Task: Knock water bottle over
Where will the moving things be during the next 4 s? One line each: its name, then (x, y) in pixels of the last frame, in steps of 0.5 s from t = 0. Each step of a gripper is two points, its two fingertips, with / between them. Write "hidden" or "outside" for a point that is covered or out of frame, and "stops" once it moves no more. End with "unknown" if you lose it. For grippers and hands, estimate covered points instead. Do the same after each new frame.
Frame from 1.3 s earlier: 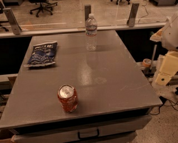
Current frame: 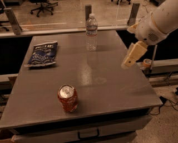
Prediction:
clear plastic water bottle: (91, 34) (91, 34) (91, 34) (91, 34) (91, 34) (85, 35) (79, 38) (74, 42) (73, 44)
robot gripper: (124, 67)/(128, 30) (105, 55)/(113, 23) (89, 45)/(101, 20) (86, 42)/(99, 20) (86, 41)/(99, 22) (82, 46)/(89, 24) (81, 47)/(86, 23) (83, 46)/(86, 22) (97, 37)/(104, 9)

